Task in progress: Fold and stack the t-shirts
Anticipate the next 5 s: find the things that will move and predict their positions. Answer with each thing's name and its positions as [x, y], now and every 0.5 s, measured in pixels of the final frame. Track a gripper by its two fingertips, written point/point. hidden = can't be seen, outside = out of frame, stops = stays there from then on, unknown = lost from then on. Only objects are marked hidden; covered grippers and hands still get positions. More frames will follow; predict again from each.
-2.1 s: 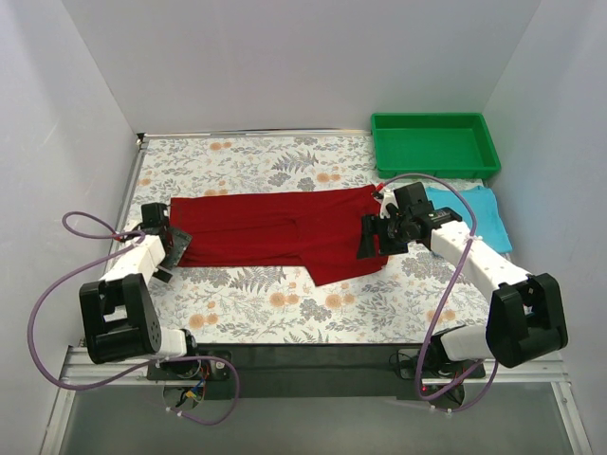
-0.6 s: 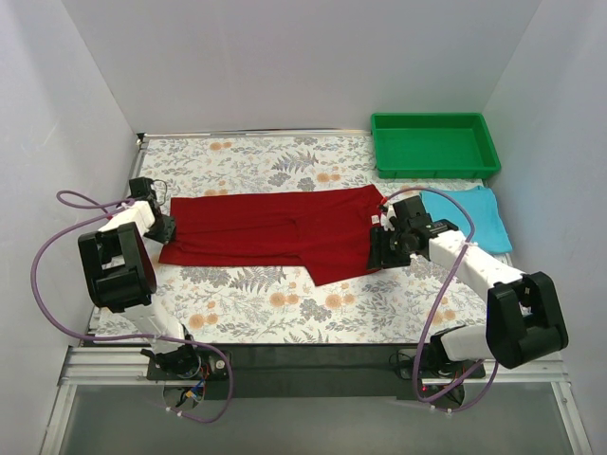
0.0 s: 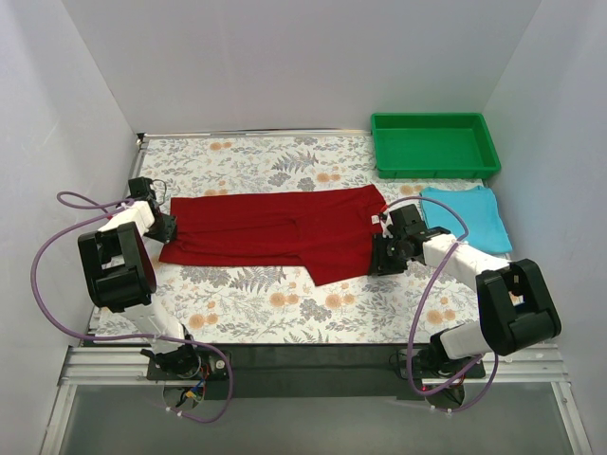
robot's left gripper: [174, 238]/[175, 236] [174, 238]/[175, 236] [175, 238]/[175, 235] [175, 238]/[175, 235] [174, 237]/[175, 235] [173, 236]/[174, 233] [168, 238]/[169, 236] [164, 240]/[165, 237] [165, 231]/[166, 228] [166, 227]/[167, 225] [162, 228]/[167, 213]
robot's right gripper: [368, 272]/[378, 272] [370, 269]/[374, 269] [371, 269]/[378, 269] [368, 244]/[369, 244] [360, 208]/[362, 208] [360, 201]/[361, 202] [365, 202]/[366, 202] [368, 200]/[369, 201] [369, 204]/[371, 204] [371, 204]/[372, 205] [374, 203]/[382, 208]

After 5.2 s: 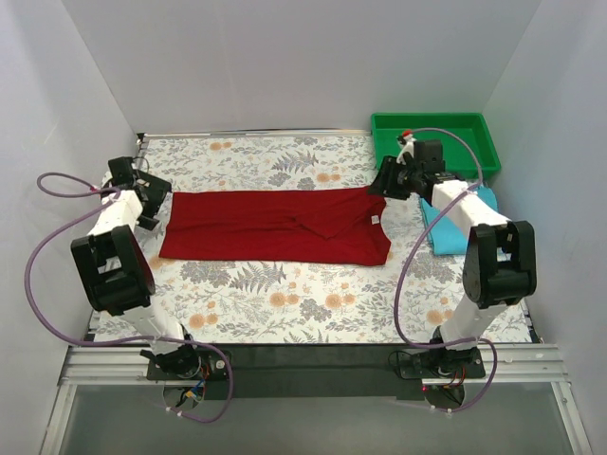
red t-shirt: [279, 226] [279, 226] [279, 226] [279, 226] [279, 226] [279, 225] [280, 225] [280, 225] [280, 225] [288, 225] [295, 227]
robot's left gripper: [159, 219]/[170, 193] [210, 235]/[235, 220] [223, 252]/[251, 242] [223, 251]/[251, 241] [223, 251]/[251, 241] [222, 251]/[250, 241] [222, 252]/[250, 242] [222, 253]/[249, 243] [189, 252]/[209, 235] [173, 256]/[189, 238] [168, 263]/[187, 239]
robot's right gripper: [366, 191]/[378, 193] [322, 236]/[331, 229] [325, 232]/[332, 227] [324, 239]/[330, 234] [325, 231]/[327, 230] [324, 203]/[326, 201] [310, 194]/[312, 192] [311, 209]/[318, 197] [356, 249]/[369, 244] [380, 253]/[391, 253] [390, 250]/[403, 252]

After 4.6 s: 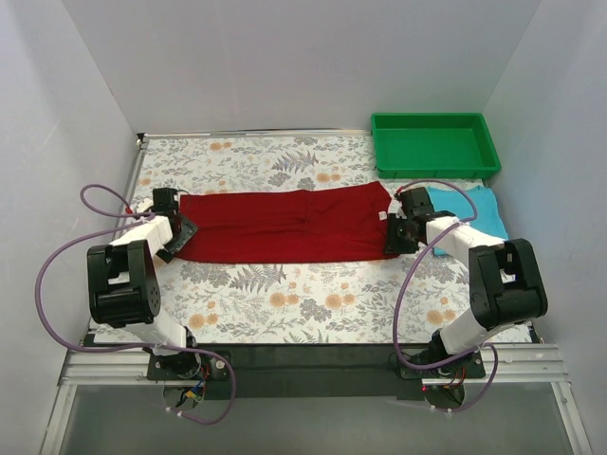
red t-shirt: [289, 226] [295, 227] [294, 227] [287, 227] [276, 230] [264, 232] [263, 232] [263, 232] [262, 230] [260, 225] [258, 221]
robot's left gripper: [172, 257]/[188, 239] [174, 244]/[195, 222] [200, 219]/[222, 205] [176, 241]/[187, 224] [183, 264]/[192, 243] [197, 264]/[218, 239] [264, 205]/[293, 204] [297, 189]/[318, 195] [284, 168]/[306, 168] [242, 177]/[271, 169] [230, 272]/[251, 266]
robot's right gripper: [385, 251]/[396, 252] [388, 245]/[403, 247] [383, 241]/[396, 242] [368, 249]/[380, 250] [348, 194]/[360, 194] [351, 191]/[368, 188] [363, 244]/[382, 240] [359, 259]/[381, 253] [354, 266]/[375, 259] stops

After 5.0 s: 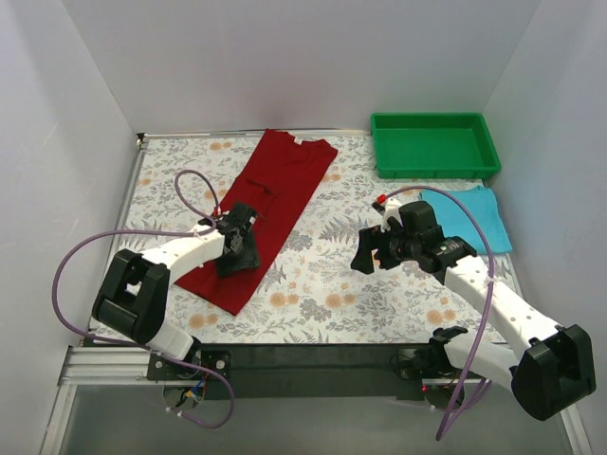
red t-shirt: [258, 221] [274, 223] [292, 225] [292, 225] [292, 225] [292, 227] [291, 229] [291, 231] [290, 232] [291, 240] [291, 240]
robot's left gripper: [232, 274]/[252, 268] [285, 276]/[302, 269] [310, 290]/[336, 284] [247, 304]/[270, 297] [248, 309]/[259, 306] [254, 311]/[257, 310] [253, 313]/[257, 312] [252, 315]/[255, 314] [251, 316]/[255, 315] [251, 322]/[254, 321] [251, 325]/[254, 324]
robot's right gripper: [352, 264]/[372, 257] [357, 259]/[379, 252] [357, 252]/[378, 244] [330, 289]/[342, 281] [327, 307]/[336, 299] [342, 311]/[352, 303] [317, 307]/[325, 297] [294, 321]/[298, 309] [299, 317]/[300, 315] [304, 331]/[309, 316] [331, 327]/[344, 319]

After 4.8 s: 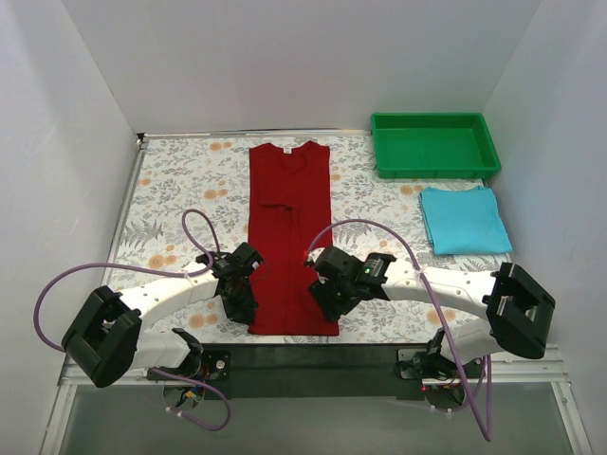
red t-shirt: [291, 240] [291, 240] [291, 242] [291, 228] [291, 220] [291, 212] [290, 204] stops
robot's left gripper: [251, 324]/[254, 323] [252, 326]/[255, 325] [253, 328]/[256, 327] [257, 292]/[260, 291] [251, 237]/[254, 235] [255, 220]/[257, 219] [256, 217]/[258, 215] [247, 220]/[262, 209] [256, 235]/[275, 226] [248, 220]/[269, 207] [255, 221]/[271, 209]
robot's right gripper: [326, 318]/[338, 308] [332, 331]/[342, 325] [340, 339]/[342, 338] [341, 299]/[343, 299] [329, 226]/[330, 225] [335, 218]/[336, 218] [334, 213]/[335, 212] [331, 207]/[341, 204] [311, 209]/[321, 202] [333, 208]/[345, 197] [335, 215]/[344, 205]

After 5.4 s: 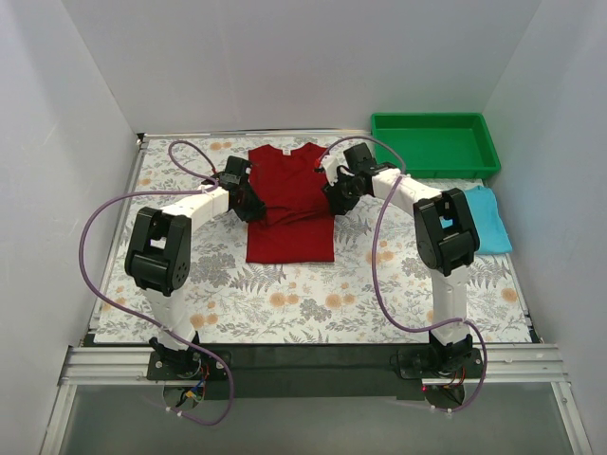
red t-shirt: [290, 204] [290, 204] [290, 204] [290, 204] [290, 204] [290, 204] [290, 206] [287, 213] [286, 215] stops
robot's left gripper: [261, 218]/[266, 214] [254, 216]/[256, 214] [252, 212]/[254, 210] [249, 215]/[254, 211] [240, 212]/[253, 199] [243, 258]/[256, 250] [251, 260]/[254, 258] [245, 278]/[253, 272] [244, 244]/[250, 241] [247, 239]/[250, 238] [237, 237]/[244, 232]
robot's right gripper: [331, 213]/[335, 207] [331, 209]/[332, 208] [330, 201]/[331, 199] [329, 198]/[334, 193] [296, 203]/[300, 197] [277, 226]/[279, 220] [278, 209]/[280, 205] [297, 192]/[303, 187] [316, 205]/[325, 199] [320, 218]/[328, 214] [318, 216]/[322, 214]

